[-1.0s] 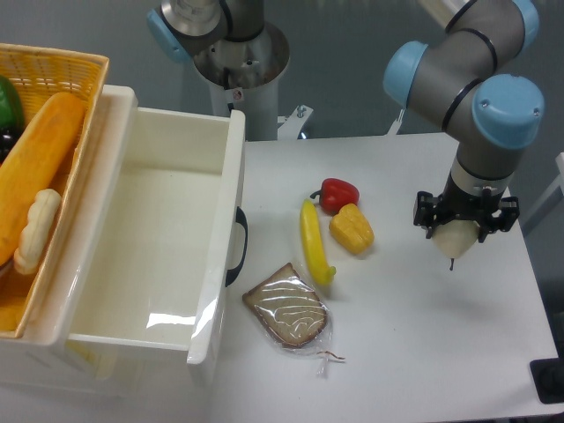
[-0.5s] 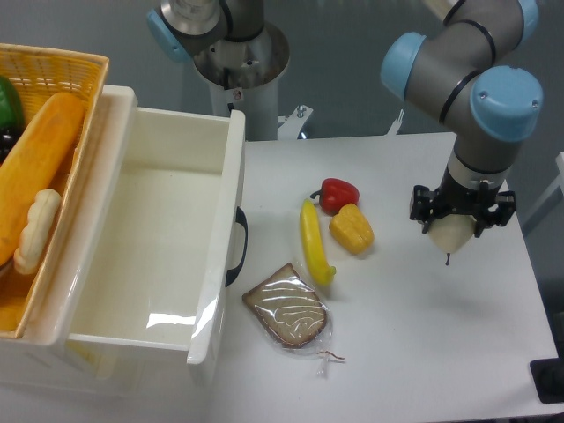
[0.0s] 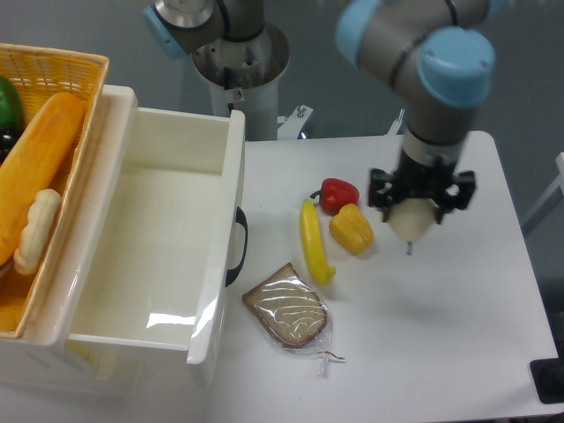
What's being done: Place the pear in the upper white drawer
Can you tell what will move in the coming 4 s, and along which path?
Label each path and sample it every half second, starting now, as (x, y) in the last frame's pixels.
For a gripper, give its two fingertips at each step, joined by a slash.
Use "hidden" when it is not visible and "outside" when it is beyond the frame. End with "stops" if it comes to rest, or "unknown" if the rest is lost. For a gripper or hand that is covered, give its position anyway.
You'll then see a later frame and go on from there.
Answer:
pale pear: (412, 218) (330, 185) (249, 182) (185, 184) (166, 202) (178, 230) (181, 231) (182, 228) (183, 226)
gripper: (420, 223)/(411, 223) (337, 193)/(328, 193) (247, 183)/(237, 181) (193, 192)/(184, 189) (172, 213)/(164, 207) (190, 232)/(145, 199) (186, 231)/(138, 197) (305, 199)/(247, 180) (411, 208)/(354, 197)

